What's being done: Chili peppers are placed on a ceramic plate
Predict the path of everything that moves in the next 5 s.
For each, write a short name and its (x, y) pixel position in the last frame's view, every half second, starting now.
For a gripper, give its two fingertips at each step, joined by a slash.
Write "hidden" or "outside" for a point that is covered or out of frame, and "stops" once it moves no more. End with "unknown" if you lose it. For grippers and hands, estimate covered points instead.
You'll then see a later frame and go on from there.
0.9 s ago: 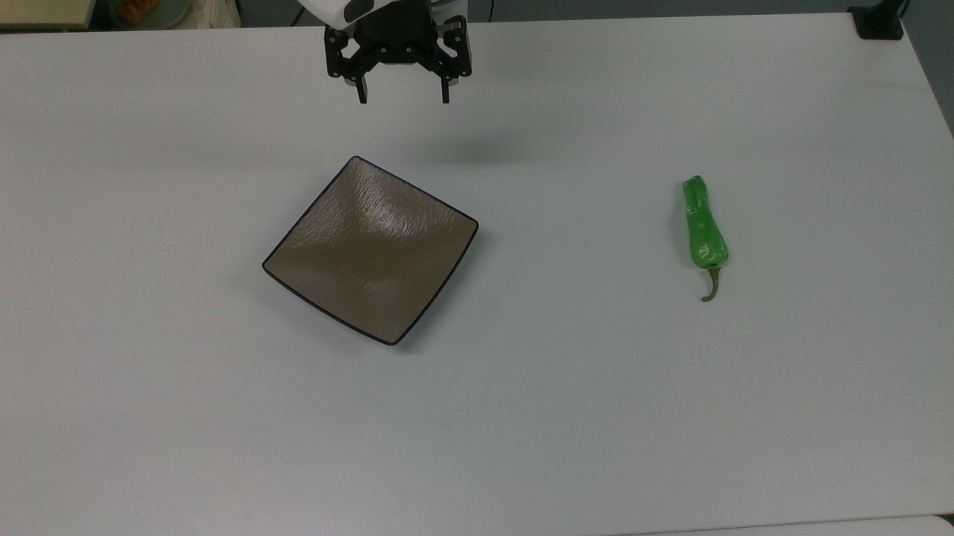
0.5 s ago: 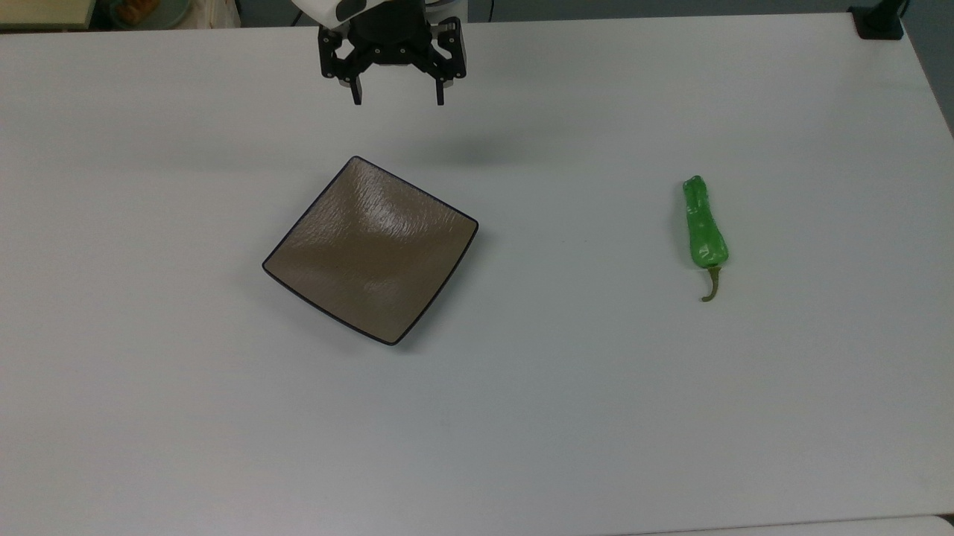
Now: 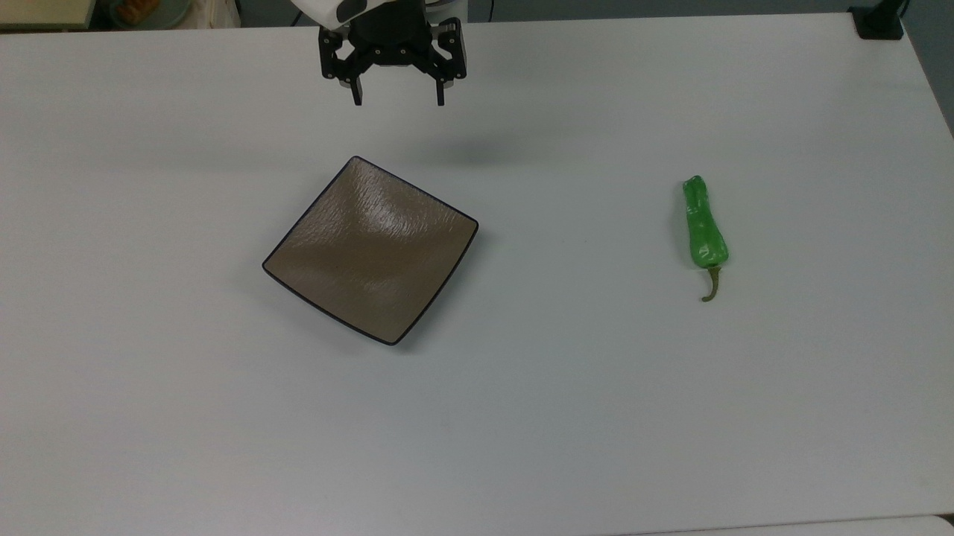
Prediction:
green chili pepper: (705, 229) (705, 229) (705, 229) (705, 229) (705, 229) (705, 229) (700, 229) (664, 221) (560, 214) (439, 225) (377, 256)
gripper: (365, 101)/(439, 101) (403, 122)/(474, 120) (531, 145)/(602, 139) (640, 175)/(712, 167) (681, 216)/(748, 206) (682, 240)/(736, 234) (695, 244)/(722, 242) (666, 226)/(693, 222) (541, 223)/(568, 220) (420, 229)/(449, 228) (380, 227)/(446, 226)

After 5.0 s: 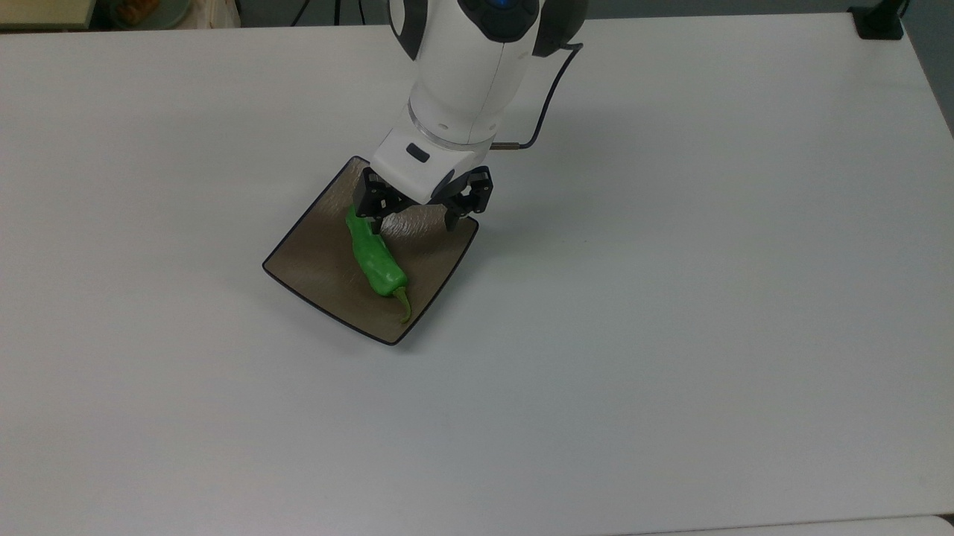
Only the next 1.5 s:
gripper: (381, 227)/(444, 226) (380, 217)/(450, 217) (359, 132)/(435, 136) (344, 94)/(421, 94)

